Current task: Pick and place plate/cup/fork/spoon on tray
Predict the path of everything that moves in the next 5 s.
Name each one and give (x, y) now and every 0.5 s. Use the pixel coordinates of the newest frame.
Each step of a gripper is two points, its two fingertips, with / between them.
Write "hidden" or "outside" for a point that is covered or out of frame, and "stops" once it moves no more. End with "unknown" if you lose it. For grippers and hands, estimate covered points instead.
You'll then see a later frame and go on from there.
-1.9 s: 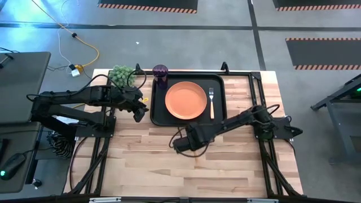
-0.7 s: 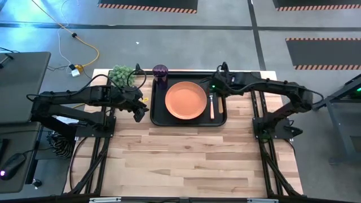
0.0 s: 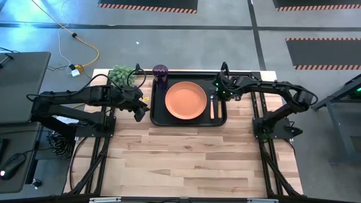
robot's left gripper: (148, 106)/(150, 109) (148, 106)/(150, 109) (148, 106)/(150, 109) (148, 106)/(150, 109) (148, 106)/(150, 109) (148, 106)/(150, 109) (148, 106)/(150, 109) (148, 106)/(150, 109) (148, 106)/(150, 109) (146, 101)/(148, 105) (132, 99)/(132, 103)
robot's right gripper: (218, 99)/(218, 99) (217, 100)/(217, 100) (217, 99)/(217, 99) (217, 98)/(217, 98) (217, 99)/(217, 99) (217, 99)/(218, 99) (218, 98)/(219, 99) (217, 98)/(219, 98) (217, 99)/(219, 99) (216, 91)/(218, 91) (199, 88)/(200, 88)

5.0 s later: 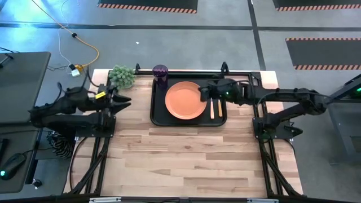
robot's left gripper: (132, 99)/(132, 103) (135, 108)/(134, 112) (143, 115)/(142, 119) stops
robot's right gripper: (199, 88)/(200, 88) (193, 95)/(194, 94) (204, 87)/(204, 86) (244, 83)/(244, 81) (234, 107)/(233, 104) (228, 111)/(228, 109) (225, 114)/(225, 112) stops

